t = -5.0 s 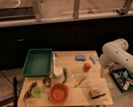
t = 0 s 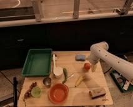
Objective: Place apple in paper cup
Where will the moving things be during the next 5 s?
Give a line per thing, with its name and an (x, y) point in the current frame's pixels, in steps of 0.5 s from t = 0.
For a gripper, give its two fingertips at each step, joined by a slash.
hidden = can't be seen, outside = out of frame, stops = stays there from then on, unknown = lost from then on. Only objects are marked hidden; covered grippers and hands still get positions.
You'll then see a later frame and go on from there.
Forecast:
red apple: (87, 66) (86, 66) (84, 66) (83, 66) (82, 65) (80, 65) (79, 65) (78, 65) (76, 65) (75, 64) (74, 64)
robot's right gripper: (93, 72)/(86, 61) (93, 72)/(85, 61) (92, 72)/(84, 62) (91, 72)/(84, 63) (90, 72)/(84, 64) (88, 71)/(84, 65) (86, 68)/(84, 65) (82, 66)/(81, 65) (80, 66)/(79, 65) (76, 66)/(74, 64) (71, 66)/(69, 64)

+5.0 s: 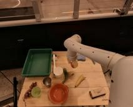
red apple: (74, 64) (72, 64) (70, 65) (68, 65) (66, 65) (65, 65) (63, 65) (61, 66) (59, 66) (57, 66) (56, 66)
white paper cup: (58, 72) (58, 73) (58, 73) (57, 73) (57, 74) (57, 74) (57, 74) (57, 74) (56, 75) stops
robot's right gripper: (71, 66)/(69, 64) (69, 66)/(68, 65) (66, 66)/(64, 66) (63, 67)/(61, 66) (62, 67)/(60, 66) (61, 67)/(58, 66) (59, 67)/(57, 66) (57, 67)/(55, 67) (55, 68)/(54, 67) (55, 68)/(53, 68) (54, 68)/(53, 68)

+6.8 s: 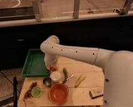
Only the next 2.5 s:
red apple: (53, 68) (52, 69) (53, 71) (55, 74) (56, 76) (56, 76)
robot's right gripper: (52, 70)/(50, 70) (51, 72)/(49, 72) (54, 73)/(47, 73) (58, 74)/(42, 72) stops

